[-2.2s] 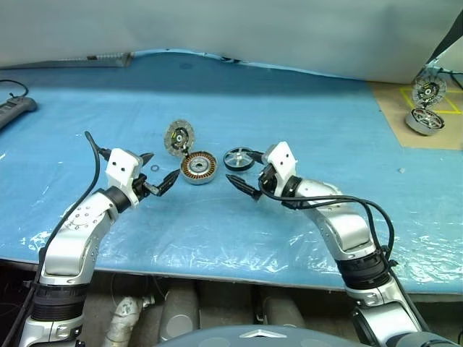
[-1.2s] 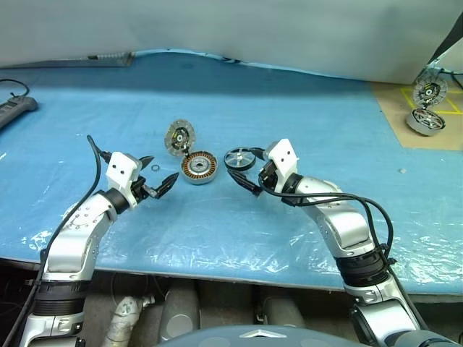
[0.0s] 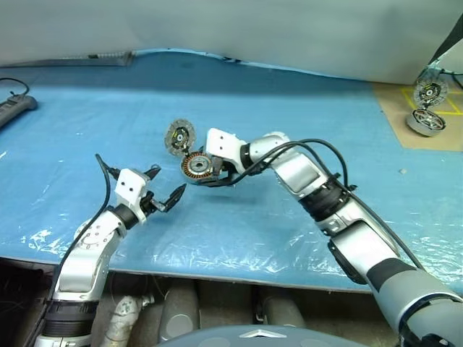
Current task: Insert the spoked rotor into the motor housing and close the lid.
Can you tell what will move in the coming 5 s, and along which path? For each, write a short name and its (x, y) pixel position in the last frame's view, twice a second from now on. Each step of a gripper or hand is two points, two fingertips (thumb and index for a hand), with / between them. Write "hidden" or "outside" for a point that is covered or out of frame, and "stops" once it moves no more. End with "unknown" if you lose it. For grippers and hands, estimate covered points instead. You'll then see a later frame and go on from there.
motor housing with copper windings: (198, 168) (198, 168) (198, 168) (197, 168) (205, 178) (222, 188) (236, 190) stops
round motor lid with circuit board: (179, 137) (179, 137) (179, 137) (182, 137) (196, 144) (217, 151) (234, 153) stops
small dark washer: (155, 168) (155, 168) (155, 168) (155, 168) (156, 167) (157, 167) (157, 167) (157, 167) (158, 167) (160, 167) (169, 164)
left gripper: (161, 168)/(187, 184) (160, 174)/(186, 191) (162, 174)/(188, 190) (161, 172)/(187, 188) (162, 172)/(188, 188) (165, 172)/(191, 189) (170, 172)/(195, 189) (173, 170)/(197, 188) (174, 169)/(197, 186) (170, 168)/(192, 185) (157, 167)/(181, 181)
right gripper: (198, 184)/(202, 153) (195, 186)/(198, 156) (201, 191)/(204, 158) (199, 184)/(203, 155) (206, 192)/(213, 164) (219, 201)/(228, 173) (229, 205)/(240, 175) (227, 206)/(242, 173) (235, 198)/(253, 171) (243, 193)/(265, 171) (238, 192)/(260, 170)
human hand: outside outside outside outside outside outside outside outside outside (405, 246)/(398, 236) (324, 212)/(314, 203)

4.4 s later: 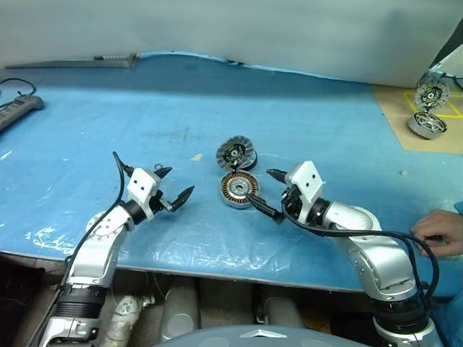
small dark washer: (158, 167) (167, 165) (177, 162) (184, 160) (184, 160) (184, 160) (185, 161) (184, 165) (193, 174) (216, 182) (233, 188)
left gripper: (172, 168)/(195, 186) (160, 167)/(183, 182) (147, 167)/(171, 178) (137, 166)/(163, 174) (161, 156)/(184, 166) (183, 150)/(204, 162) (184, 155)/(197, 162) (182, 162)/(189, 166) (191, 171)/(197, 176) (214, 178)/(218, 185) (231, 182)/(235, 190)
right gripper: (245, 194)/(266, 171) (239, 192)/(261, 170) (234, 190)/(256, 170) (230, 189)/(252, 169) (232, 186)/(255, 167) (234, 185)/(257, 166) (236, 189)/(259, 170) (239, 193)/(261, 174) (250, 206)/(271, 186) (256, 215)/(277, 194) (256, 216)/(276, 195)
human hand: (422, 252)/(415, 243) (340, 219)/(331, 210) (259, 186)/(246, 177) (199, 139)/(190, 132) (341, 231)/(338, 223) (459, 313)/(461, 309) outside outside outside outside outside

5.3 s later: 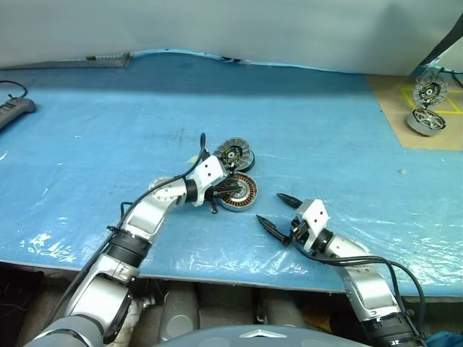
left gripper: (238, 181)/(242, 189) (242, 183)/(245, 190) (240, 178)/(248, 194) (239, 170)/(249, 189) (228, 181)/(234, 191) (218, 191)/(221, 196) (212, 197)/(214, 199) stops
right gripper: (256, 215)/(276, 194) (256, 215)/(277, 194) (256, 215)/(277, 194) (259, 211)/(280, 191) (258, 199)/(272, 186) (245, 192)/(252, 186) (238, 190)/(240, 187) (237, 190)/(240, 187) (237, 188)/(239, 185) (239, 172)/(241, 169) (260, 160)/(268, 150)

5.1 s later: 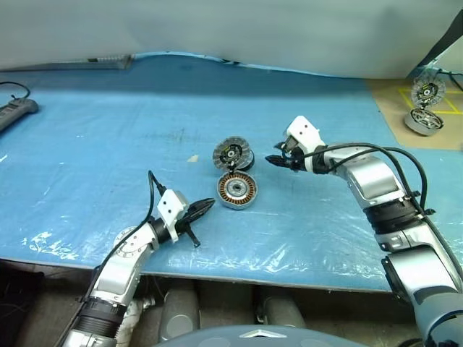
spoked rotor: (239, 159) (239, 159) (239, 159) (239, 159) (241, 159) (243, 159) (294, 148) (268, 173) (236, 182) (238, 184) (239, 185)
right gripper: (265, 158)/(274, 146) (258, 158)/(265, 144) (252, 158)/(255, 141) (250, 158)/(252, 144) (250, 159)/(252, 150) (251, 160)/(252, 156) (302, 150)/(304, 147) (276, 173)/(277, 170) (245, 183)/(246, 179) (247, 185)/(248, 182) (249, 187)/(250, 183)

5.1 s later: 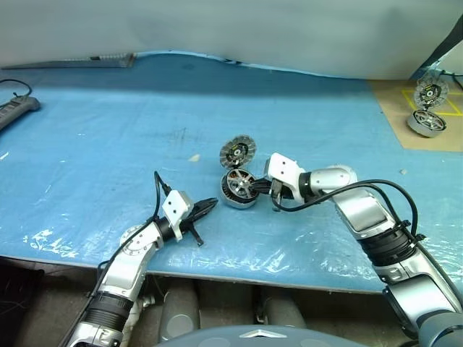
round motor lid with circuit board: (238, 152) (237, 152) (232, 153) (232, 154) (234, 164) (237, 186) stops
right gripper: (249, 187)/(250, 184) (247, 188)/(249, 177) (259, 158)/(261, 149) (246, 139)/(247, 136) (225, 149)/(227, 146) (227, 170)/(229, 168) (236, 152)/(238, 150) (232, 169)/(237, 159) (229, 183)/(236, 167) (228, 195)/(236, 173) (231, 195)/(238, 173)

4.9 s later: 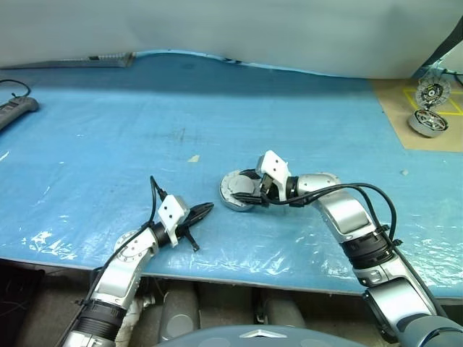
left gripper: (212, 202)/(213, 205) (212, 204)/(213, 206) (212, 203)/(213, 205) (212, 204)/(213, 205) (213, 202)/(214, 204) (195, 164)/(197, 167) (209, 163)/(211, 165) (221, 173)/(223, 176) (225, 175)/(227, 177) (228, 175)/(230, 177) (230, 175)/(231, 177)
right gripper: (231, 195)/(239, 173) (228, 194)/(237, 172) (227, 193)/(235, 171) (229, 192)/(237, 171) (228, 191)/(237, 170) (227, 191)/(236, 170) (227, 190)/(235, 170) (226, 190)/(235, 170) (236, 177)/(251, 157) (241, 181)/(251, 176) (242, 185)/(246, 183)

